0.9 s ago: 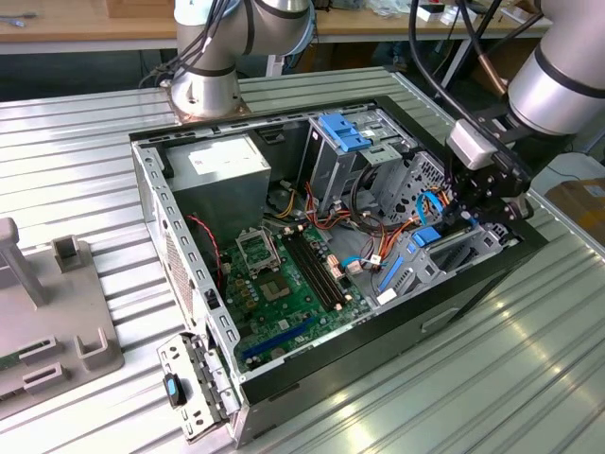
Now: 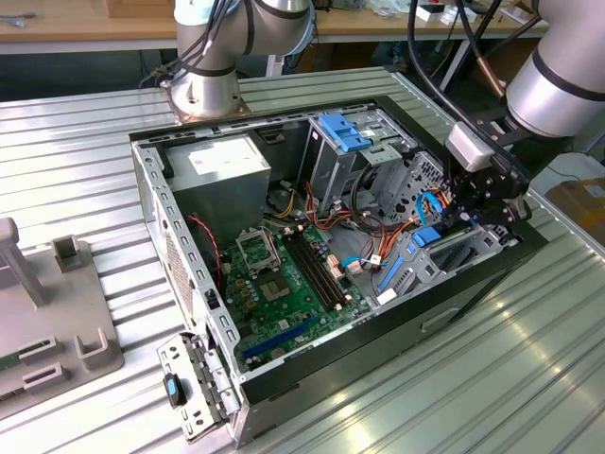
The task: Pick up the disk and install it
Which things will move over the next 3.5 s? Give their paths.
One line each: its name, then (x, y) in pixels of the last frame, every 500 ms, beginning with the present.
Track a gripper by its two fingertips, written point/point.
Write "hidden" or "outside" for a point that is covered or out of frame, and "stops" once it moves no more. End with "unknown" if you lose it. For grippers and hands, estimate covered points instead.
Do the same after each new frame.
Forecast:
black robot gripper: (442, 223)/(447, 228) (441, 226)/(445, 231) (440, 227)/(445, 232) (442, 223)/(447, 228) (446, 215)/(451, 219) (448, 208)/(453, 213) (449, 201)/(455, 207) (451, 195)/(457, 201)

